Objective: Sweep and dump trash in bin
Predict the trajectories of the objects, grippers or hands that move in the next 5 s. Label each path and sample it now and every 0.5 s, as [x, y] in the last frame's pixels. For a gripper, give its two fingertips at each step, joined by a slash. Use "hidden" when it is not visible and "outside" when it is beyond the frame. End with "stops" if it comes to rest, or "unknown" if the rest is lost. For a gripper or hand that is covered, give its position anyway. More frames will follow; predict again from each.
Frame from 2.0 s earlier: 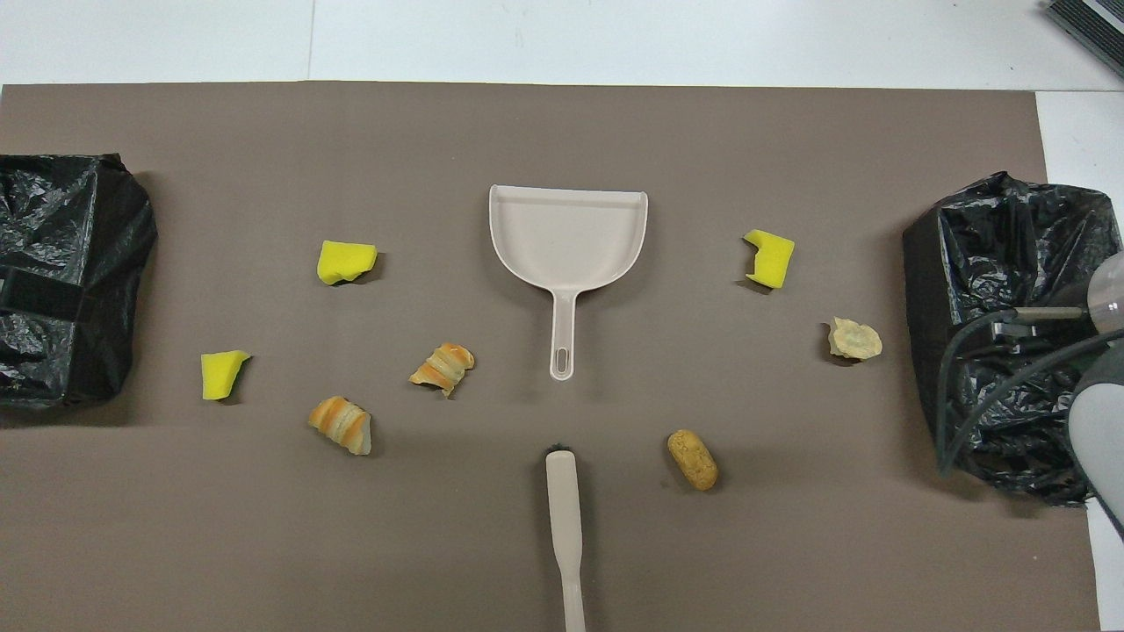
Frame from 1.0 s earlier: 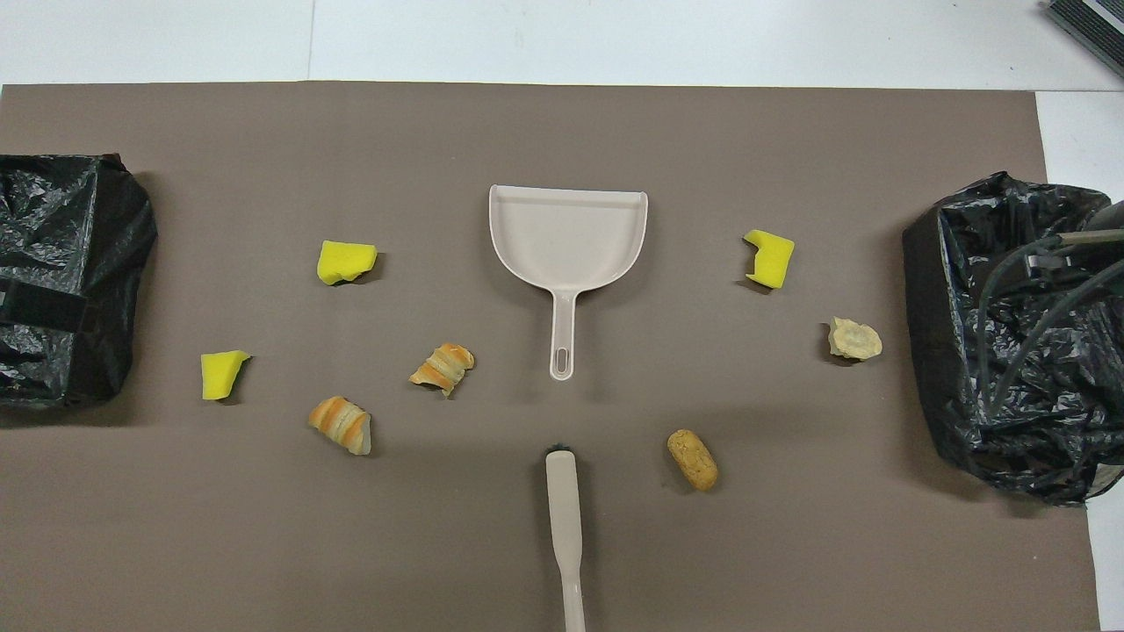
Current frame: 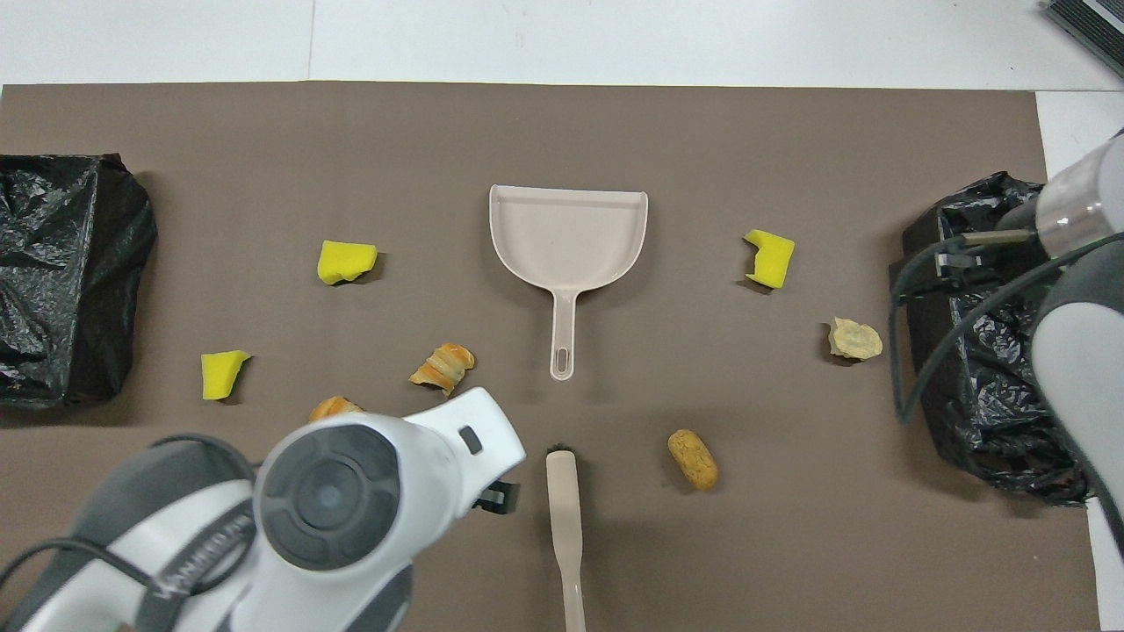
beige dustpan: [567, 260] [567, 260] [567, 260] [567, 260] [563, 263] [554, 272] [563, 293] [587, 339] [600, 352] [613, 365] [620, 369]
beige hand brush: [565, 548] [565, 548] [565, 548] [572, 548] [506, 546] [375, 519] [233, 467] [152, 430] [230, 450] [308, 470] [300, 402]
yellow sponge wedge: [221, 372] [221, 372] [221, 372] [221, 372] [221, 372] [221, 372] [221, 372] [222, 372] [279, 377] [336, 381] [361, 357]
striped croissant piece: [342, 423] [342, 423] [342, 423] [342, 423] [342, 423] [342, 423] [342, 423] [343, 423] [350, 427] [358, 432] [370, 433]
robot's left gripper: [490, 485]/[410, 468] [591, 595]/[519, 582] [610, 620]/[542, 609] [586, 624]/[557, 619] outside [367, 594]/[344, 592] [240, 520]/[216, 525] [180, 483]/[157, 491] [226, 507]/[204, 512] [321, 523]/[300, 525] [328, 467]/[307, 468]
robot's right gripper: [987, 294]/[893, 294] [808, 297]/[725, 283] [663, 289]/[594, 265] [596, 322]/[532, 304] [580, 323]/[549, 319] [579, 333]/[557, 338] [630, 325]/[613, 341] [668, 338]/[663, 360] [673, 353]/[671, 376] [694, 353]/[692, 375] [701, 350]/[702, 373]

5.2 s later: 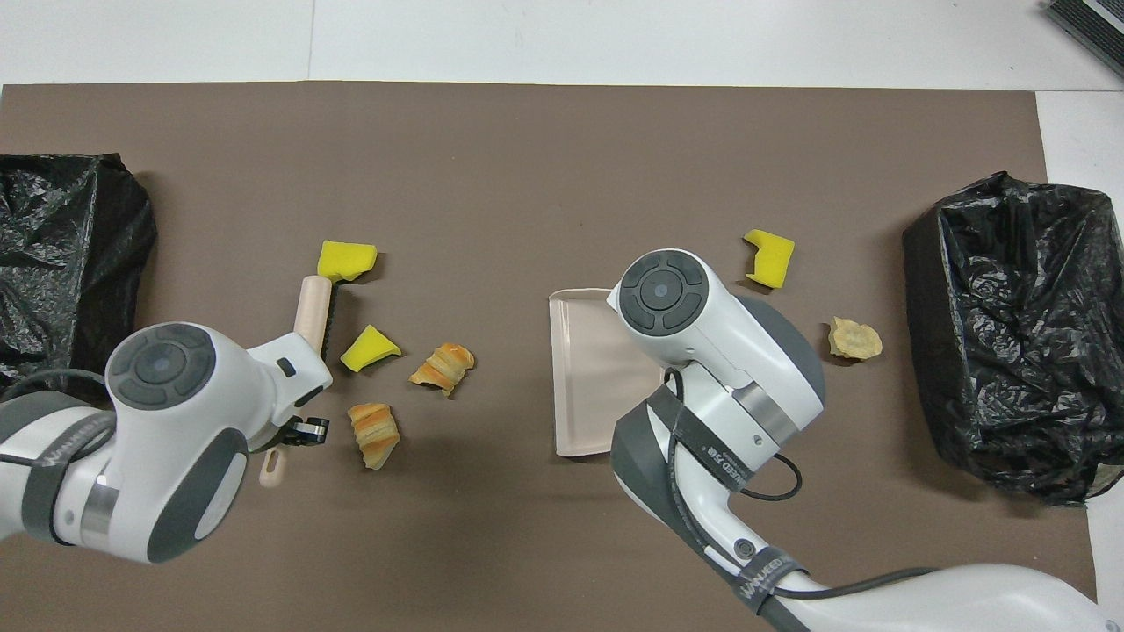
beige dustpan: [622, 370] [620, 372] [616, 378] [616, 380] [618, 383] [620, 386] [620, 386] [620, 386] [622, 395] stops
beige hand brush: [297, 379] [269, 283] [276, 228] [282, 225] [297, 290] [337, 364] [372, 392] [333, 420] [322, 447] [379, 424] [446, 402]
yellow sponge chunk: [346, 262] [349, 236] [349, 235] [352, 243] [372, 284] [418, 337] [457, 342] [457, 342] [457, 342] [461, 337] [489, 325]
yellow sponge wedge: [369, 349] [369, 349] [369, 349] [369, 349] [373, 358] [394, 376] [418, 379] [418, 379] [418, 379] [427, 371] [473, 366]
striped croissant piece: [443, 367] [443, 367] [443, 367] [443, 367] [443, 367] [453, 371] [472, 379] [472, 379] [472, 379] [478, 379] [511, 392]
striped croissant piece: [374, 434] [374, 434] [374, 434] [374, 434] [374, 434] [374, 434] [374, 434] [374, 434] [381, 431] [397, 425] hidden
robot's left gripper: [296, 434]/[275, 431] [239, 335]/[221, 325] [239, 257]/[227, 241] [237, 256]/[225, 241] [232, 334]/[222, 319] [285, 421]/[274, 406] [366, 442]/[347, 436] [348, 471]/[326, 473] [340, 496]/[319, 503] [407, 467]/[389, 475] [452, 442]/[434, 443]
robot's right gripper: [704, 348]/[705, 370] [700, 348]/[702, 371] [697, 354]/[699, 377] [697, 355]/[699, 377] [699, 360]/[702, 382] [702, 364]/[705, 386] [702, 364]/[705, 386] [702, 364]/[705, 386] [705, 373]/[708, 395] stops

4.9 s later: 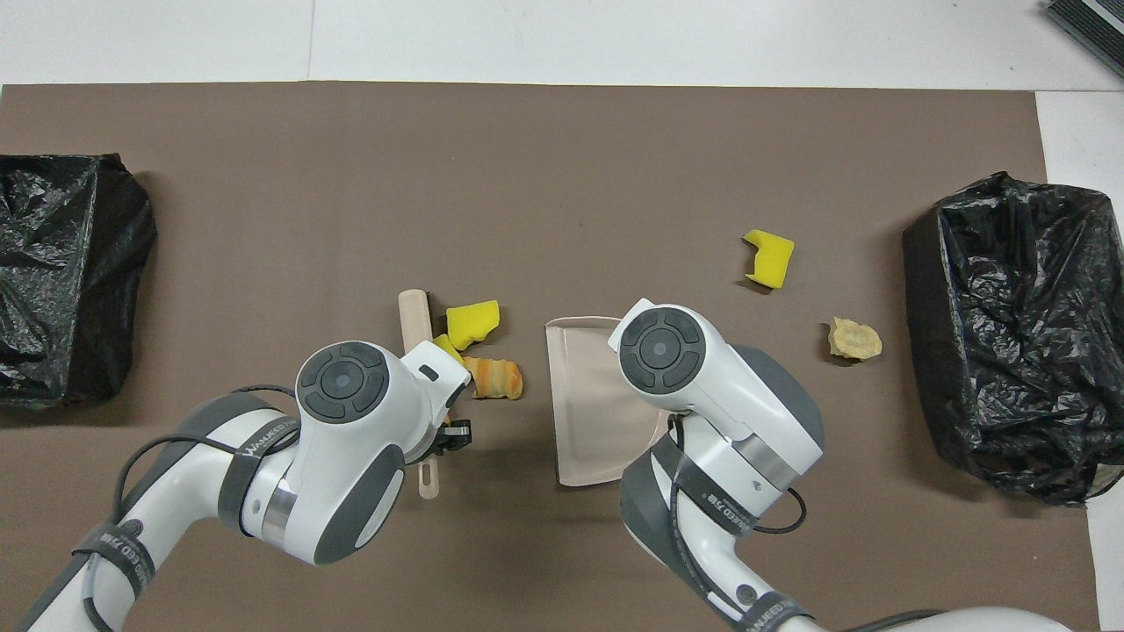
beige hand brush: [421, 393] [518, 429] [540, 457] [459, 483] [402, 491] [447, 465] [504, 467] [455, 434] [459, 434] [539, 459] [533, 495]
yellow sponge chunk: [472, 323] [536, 331] [592, 348] [602, 351] [602, 351] [602, 351] [602, 351] [602, 351] [605, 351] [612, 351] [622, 350]
yellow sponge wedge: [446, 355] [550, 400] [573, 413] [516, 414] [502, 417] [502, 416] [525, 416] [530, 413] [547, 412] [609, 411] [638, 405]
striped croissant piece: [492, 377] [567, 436] hidden [562, 451] [562, 451] [562, 451] [562, 451] [562, 451] [570, 452] [599, 453] [613, 451]
striped croissant piece: hidden [425, 414] [425, 414] [425, 414] [415, 412] [444, 391] [483, 374] [497, 370] [517, 372] [578, 377] [601, 379]
robot's left gripper: [440, 443]/[421, 445] [516, 483]/[497, 480] [550, 529]/[530, 524] [477, 541]/[456, 544] [415, 543]/[394, 549] [462, 507]/[443, 512] [545, 526]/[526, 528] [476, 491]/[455, 494] [477, 499]/[459, 497] [566, 535]/[546, 533] [538, 559]/[516, 559]

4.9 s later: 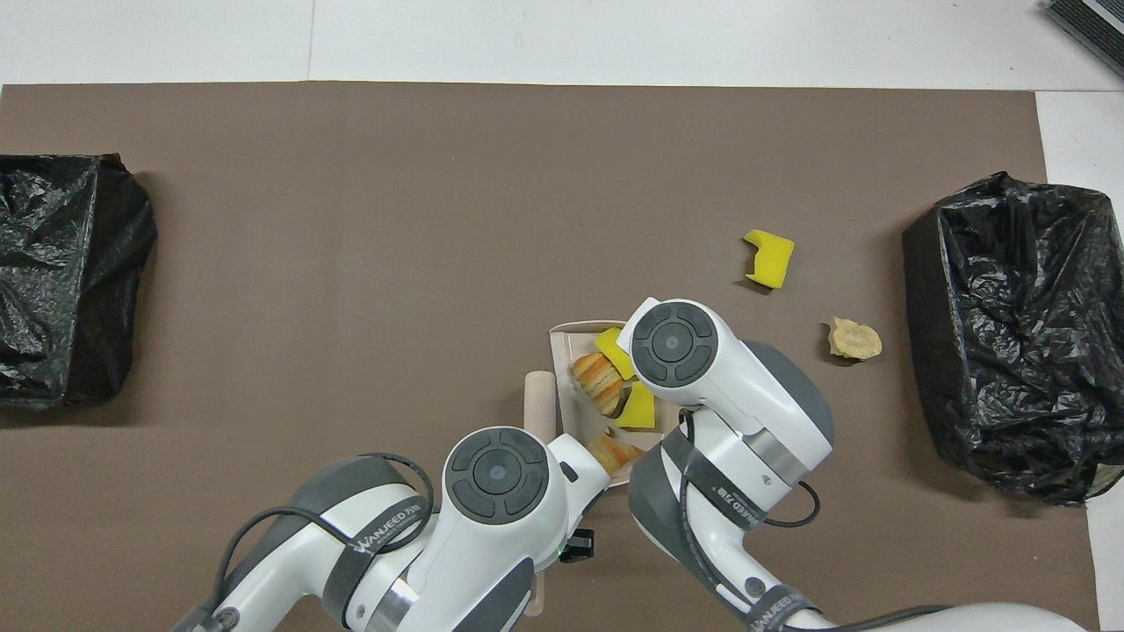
beige dustpan: [629, 400] [655, 383] [772, 315] [960, 291] [1084, 307] [1104, 296] [1093, 305] [1099, 320] [1098, 324] [1064, 303] [960, 262]
beige hand brush: [537, 490] [499, 540] [516, 578] stops
yellow sponge chunk: [620, 353] [641, 327] [763, 259] [950, 233] [1090, 247] [1113, 232] [1079, 270] [1050, 316] [1034, 342] hidden hidden
yellow sponge wedge: [636, 407] [660, 385] [777, 324] [962, 303] [1092, 325] hidden [1097, 325] [1036, 344] [1001, 355] hidden [1001, 355]
striped croissant piece: [611, 453] [630, 439] [739, 380] [915, 357] [1055, 371] [1093, 357] [1064, 370] [1016, 394] [989, 407] stops
striped croissant piece: [599, 381] [618, 360] [731, 294] [914, 268] [1055, 285] [1084, 278] [1023, 303] [989, 308] [969, 311] hidden [969, 311]
robot's left gripper: [545, 553]/[524, 552] [510, 607]/[489, 609] outside outside [521, 572]/[449, 579] [386, 450]/[305, 444] [225, 396]/[127, 380] [176, 358]/[70, 340] [159, 350]/[52, 333] [145, 341]/[38, 326] [137, 330]/[28, 314]
robot's right gripper: [713, 372]/[717, 394] [741, 344]/[746, 368] [879, 286]/[883, 312] [1076, 271]/[1079, 298] outside outside outside outside outside outside [1089, 261]/[1085, 288]

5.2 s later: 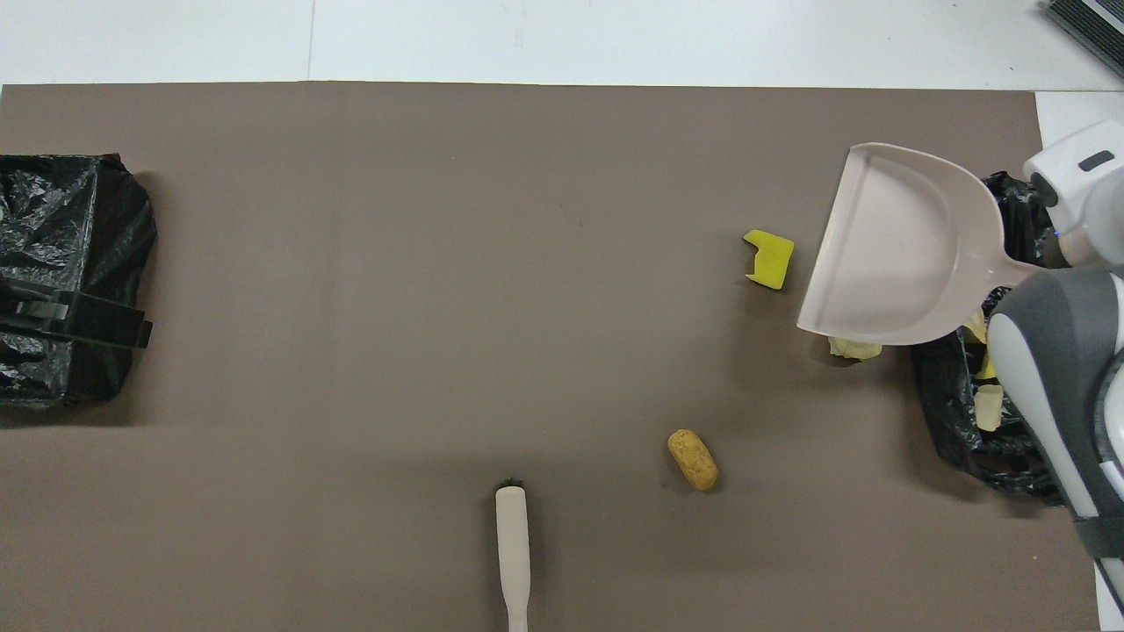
beige dustpan: [920, 248] [786, 242] [668, 263] [571, 305] [517, 315] [515, 324] stops
robot's left gripper: [137, 332]/[28, 316] [136, 332]/[27, 316] [136, 332]/[27, 316] [136, 332]/[27, 316] [136, 332]/[27, 316] [136, 332]/[27, 316] [136, 332]/[27, 316] [136, 332]/[27, 316] [136, 332]/[27, 317] [136, 333]/[27, 317] [187, 309]/[83, 289]
robot's right gripper: [1037, 268]/[1028, 294] [876, 311]/[858, 328] [714, 347]/[691, 353] [581, 382]/[558, 381] [512, 390]/[490, 387] [526, 397]/[504, 396] [533, 397]/[496, 398] [540, 456]/[469, 458] [549, 561]/[477, 561] [567, 625]/[497, 626] [556, 629]/outside

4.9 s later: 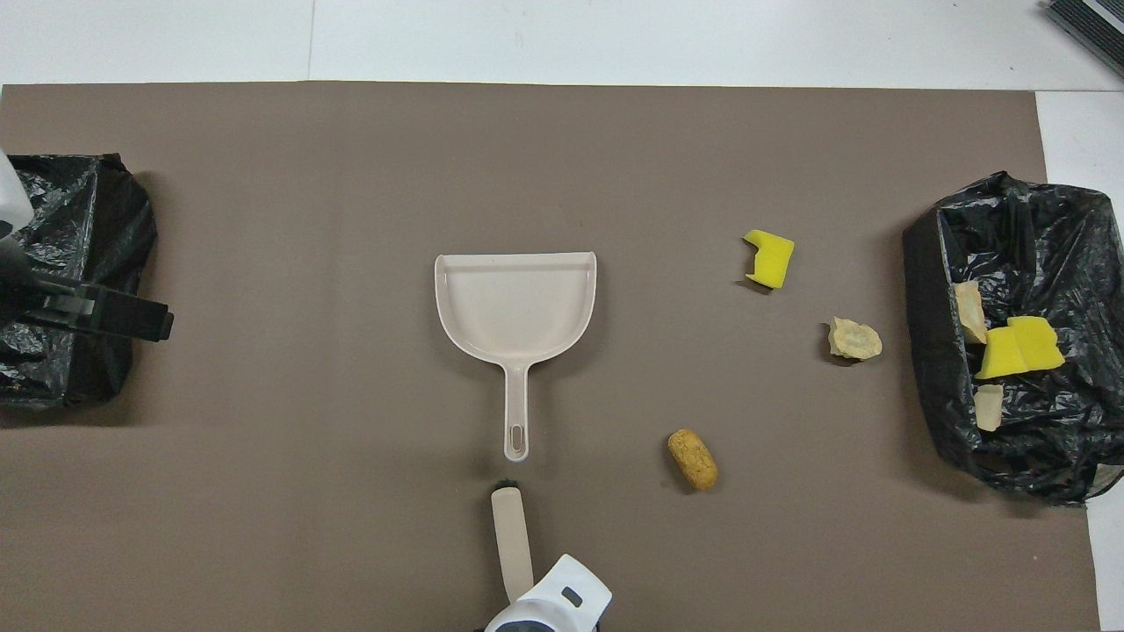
beige dustpan: [516, 330] [516, 330] [516, 330] [516, 330] [516, 330] [518, 328] [516, 337] [513, 377] [493, 377] [483, 360] [484, 359]
beige hand brush: [518, 578] [528, 574] [620, 540] [757, 474] [873, 404] [920, 376] [904, 375] [839, 377] [758, 397] [738, 380] [800, 305]
pale crumpled food scrap: [854, 339] [854, 339] [854, 339] [854, 339] [854, 339] [854, 339] [847, 336] [803, 327] [720, 339] [676, 351] [678, 348]
robot's left gripper: [159, 323]/[52, 305] [359, 298]/[274, 285] [497, 349]/[427, 342] [531, 377]/[465, 374] [550, 400]/[487, 396] [530, 403]/[498, 400] [476, 417]/[456, 407] [441, 459]/[428, 439] [408, 424]/[401, 402] [394, 397]/[388, 376] [394, 394]/[389, 373]
robot's right gripper: [565, 626]/outside [540, 629]/[520, 630] [626, 592]/[605, 593] [773, 515]/[752, 516] [903, 438]/[881, 442] [943, 409]/[922, 413] [927, 403]/[907, 406] [847, 400]/[828, 403] [770, 424]/[753, 427] [757, 407]/[739, 413] [829, 319]/[812, 327]

